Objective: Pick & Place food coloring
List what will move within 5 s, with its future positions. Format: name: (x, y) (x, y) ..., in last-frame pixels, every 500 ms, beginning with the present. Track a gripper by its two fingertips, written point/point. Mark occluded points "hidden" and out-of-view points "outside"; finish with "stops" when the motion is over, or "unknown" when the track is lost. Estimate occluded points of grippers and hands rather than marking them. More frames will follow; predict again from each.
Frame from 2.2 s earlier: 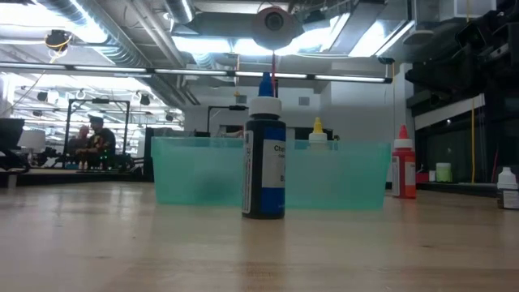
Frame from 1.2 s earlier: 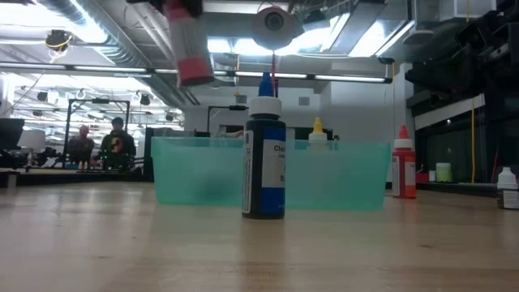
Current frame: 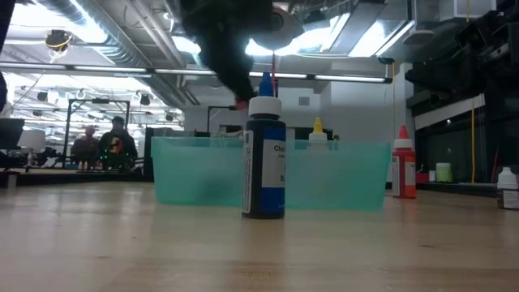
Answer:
pink food coloring bottle: (244, 84) (263, 113) (281, 142) (277, 137) (276, 139) (282, 150) (284, 154) stops
robot's left gripper: (254, 107)/(251, 103) (273, 114)/(272, 110) (288, 136)/(288, 133) (277, 144)/(276, 141) (274, 147)/(272, 144) (283, 155)/(283, 153) (285, 154)/(284, 151) (289, 68)/(286, 57) (236, 29)/(211, 2) (247, 63)/(232, 39) (252, 59)/(252, 34)

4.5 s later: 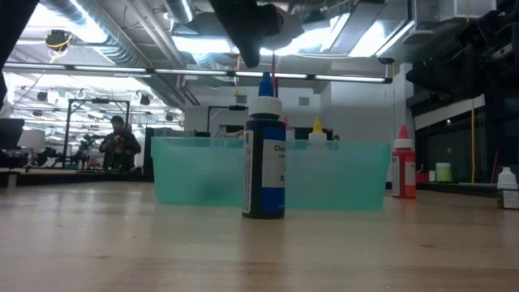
blue food coloring bottle: (264, 152) (264, 152) (265, 152) (265, 152) (265, 152) (294, 71) (307, 21) (322, 83) (328, 114) (334, 145) (337, 157)
robot's left gripper: (247, 63)/(232, 39) (252, 59)/(252, 34) (255, 97)/(256, 78) (263, 130)/(265, 122) (265, 145)/(267, 139) (288, 68)/(292, 49) (303, 25)/(309, 8) (320, 82)/(326, 73) (327, 137)/(332, 134) (331, 150)/(338, 147) (329, 84)/(336, 72)

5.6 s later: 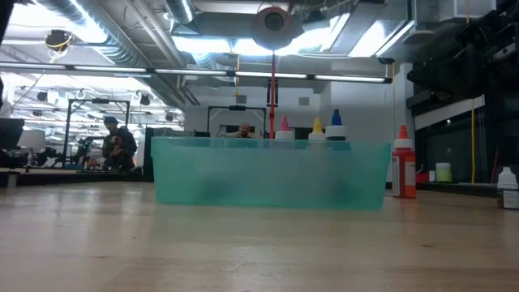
robot's left gripper: outside outside outside (213, 13)/outside (211, 17)/(209, 3) (206, 37)/(205, 26) (205, 34)/(203, 19) (203, 28)/(199, 12) (202, 27)/(198, 10) stops
robot's right gripper: (410, 71)/(408, 73) (410, 66)/(408, 69) (419, 11)/(408, 29) outside outside outside outside/(444, 71) outside/(460, 139) outside/(510, 136) outside/(517, 140) outside

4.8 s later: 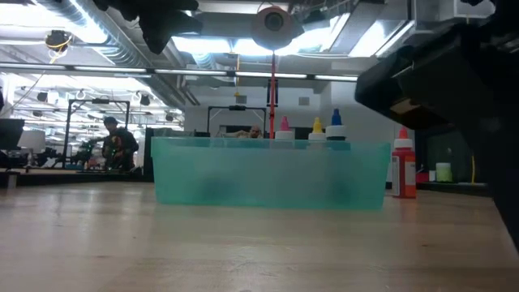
small red bottle with white cap: hidden hidden hidden hidden hidden hidden hidden hidden (379, 50) (286, 54) (248, 110)
robot's left gripper: (202, 27)/(197, 9) (202, 26)/(197, 8) (202, 26)/(197, 8) (202, 26)/(197, 8) (202, 26)/(197, 8) (202, 26)/(197, 8) (202, 26)/(197, 8) (202, 26)/(197, 8) (202, 26)/(197, 8) (200, 22)/(193, 3) (198, 9)/outside
robot's right gripper: outside outside outside outside outside outside outside outside (429, 48)/(408, 62) (270, 16)/(268, 24) (244, 94)/(242, 97)

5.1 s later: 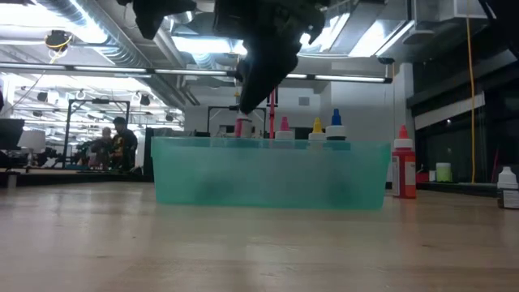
small red bottle with white cap: (244, 124) (241, 151) (242, 165) (241, 170) (240, 171) hidden hidden hidden hidden hidden hidden
robot's left gripper: (197, 7)/outside (195, 4)/outside (195, 6)/outside (195, 7)/outside (195, 7)/outside (195, 7)/outside (195, 4)/outside (194, 8)/outside (191, 15)/outside (191, 17)/(188, 2) (189, 23)/(187, 10)
robot's right gripper: (243, 103)/(241, 106) (235, 133)/(233, 135) (233, 150)/(231, 152) (231, 160)/(230, 161) (230, 159)/(228, 161) (221, 124)/(220, 127) (277, 91)/(276, 96) outside outside outside outside

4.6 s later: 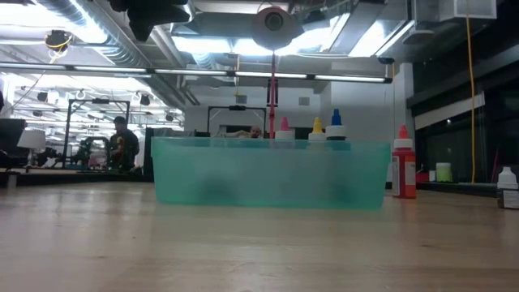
purple food coloring bottle: hidden hidden hidden hidden hidden (387, 5) (347, 54) (298, 114) (296, 136) (306, 156) (305, 157)
robot's left gripper: (190, 18)/(188, 3) (189, 25)/(187, 12) (189, 27)/(188, 14) (189, 28)/(188, 15) (189, 28)/(189, 16) (189, 28)/(189, 16) (189, 28)/(189, 16) (189, 32)/(191, 22) stops
robot's right gripper: outside outside outside outside outside outside (301, 34)/(302, 51) (293, 105)/(292, 112) (290, 123)/(289, 127) (302, 151)/(300, 152) (296, 152)/(296, 153)

